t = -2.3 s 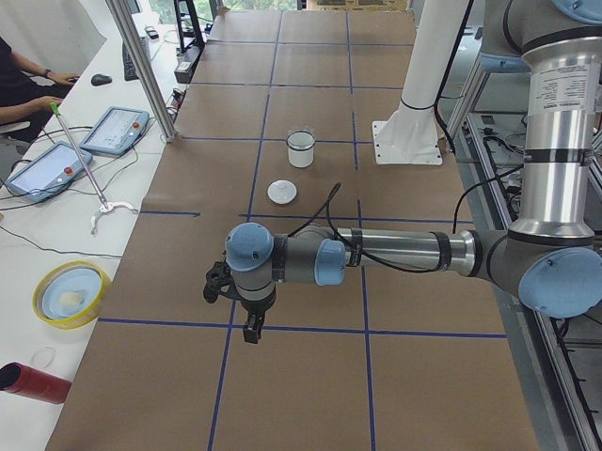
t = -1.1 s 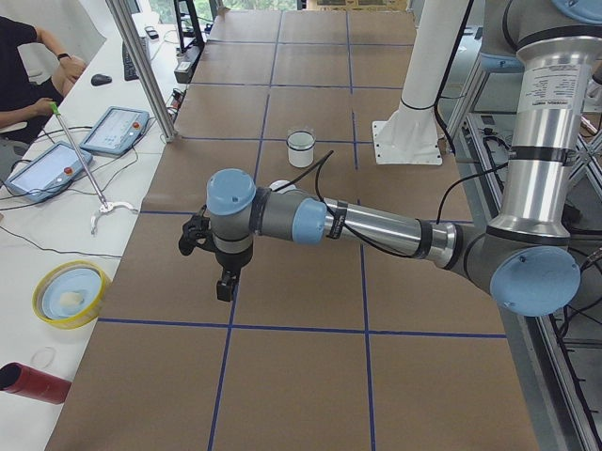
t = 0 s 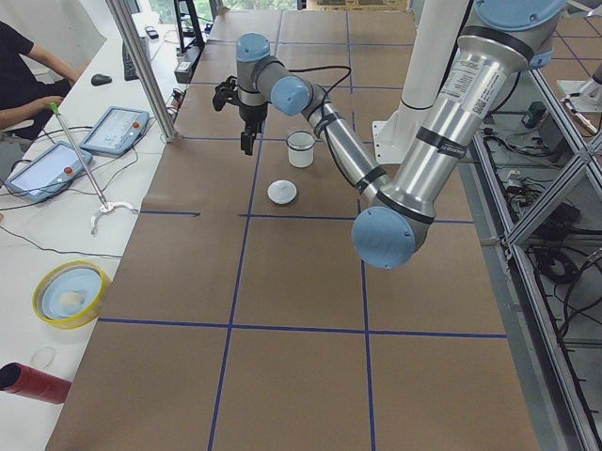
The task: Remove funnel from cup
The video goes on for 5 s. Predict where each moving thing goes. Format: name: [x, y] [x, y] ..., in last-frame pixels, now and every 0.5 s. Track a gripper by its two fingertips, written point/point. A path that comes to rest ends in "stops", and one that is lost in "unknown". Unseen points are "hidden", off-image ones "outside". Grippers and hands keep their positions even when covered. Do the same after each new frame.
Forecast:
clear glass funnel: [301, 137] [301, 137] [301, 137] [301, 137] [301, 137] [300, 131] [298, 123] [289, 117] [257, 114] [231, 123] [211, 142]
robot's left gripper: [248, 156]/[257, 135] [273, 145]/[279, 127] [289, 151]/[295, 135] [295, 156]/[301, 141] [298, 152]/[300, 145] [299, 146]/[299, 146] [295, 140]/[295, 140] [290, 127]/[290, 126] [259, 120]/[260, 119] [226, 133]/[226, 133] [208, 155]/[208, 154]

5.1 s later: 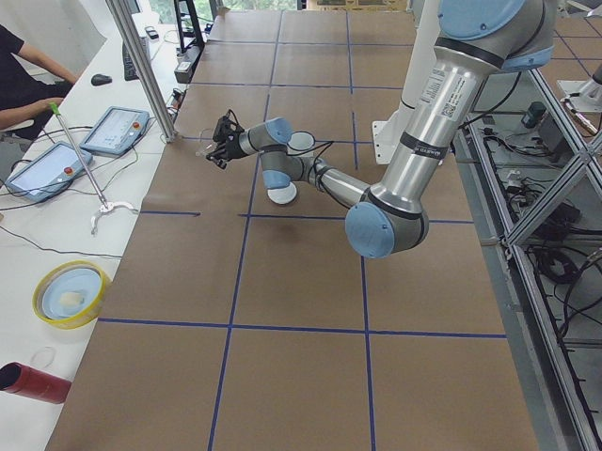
clear glass funnel: [208, 145] [214, 156] [216, 165] [218, 173] [220, 176] [222, 178] stops
robot's left gripper: [208, 157]/[208, 157] [219, 172]/[219, 172] [222, 183]/[222, 182] [222, 188]/[222, 187] [222, 191]/[223, 182] [222, 183]/[228, 164] [244, 181]/[252, 161] [258, 172]/[266, 153] [265, 174]/[270, 156] [267, 189]/[273, 173] [273, 193]/[278, 177]

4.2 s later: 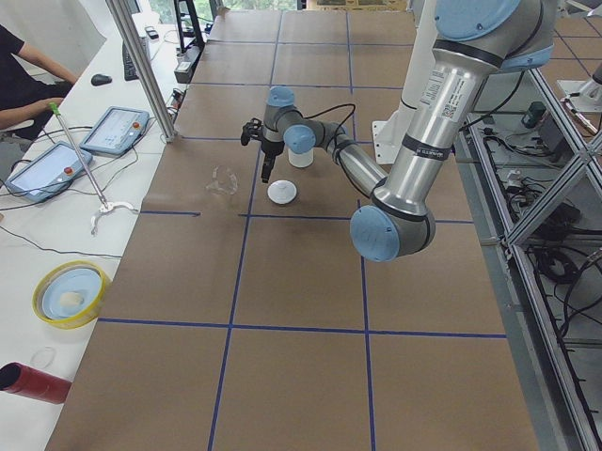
robot's left gripper: [265, 181]/[271, 164] [269, 192]/[274, 175] [278, 195]/[283, 178] [284, 194]/[288, 181] [285, 191]/[288, 184] [285, 190]/[288, 183] [283, 190]/[286, 183] stops

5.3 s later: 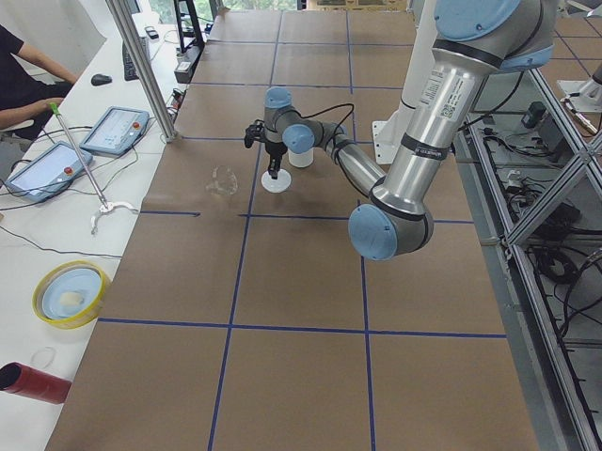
white round lid: [276, 180] [280, 148] [284, 134] [290, 135] [295, 135] [299, 136] stops
robot's left gripper: [275, 180]/[277, 173] [276, 147]/[278, 141] [291, 125]/[291, 119] [297, 126]/[297, 121] [297, 131]/[297, 125] [298, 135]/[298, 129] [299, 135]/[299, 129] [302, 135]/[301, 130] [302, 135]/[302, 130] [302, 137]/[302, 127] [302, 137]/[302, 122]

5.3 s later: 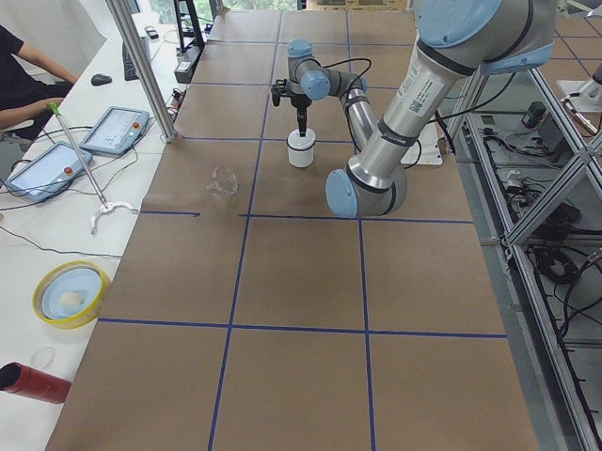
robot's left gripper: [303, 137]/[303, 121] [310, 137]/[310, 121] [314, 137]/[314, 121] [314, 138]/[314, 122] [314, 137]/[314, 121] [306, 131]/[306, 113] [274, 138]/[279, 120] [235, 182]/[247, 163] [215, 249]/[231, 225] [214, 297]/[229, 266] [238, 334]/[250, 301]

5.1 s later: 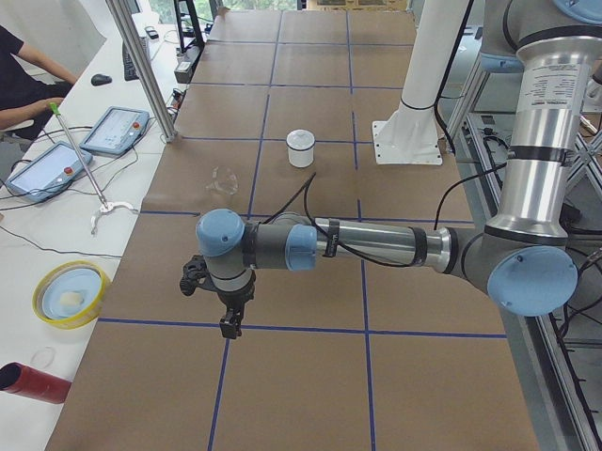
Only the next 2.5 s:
robot's left gripper: [240, 336]/[252, 302] [244, 341]/[255, 307] [252, 345]/[262, 310] [259, 346]/[268, 311] [256, 344]/[265, 309] [254, 341]/[263, 307]

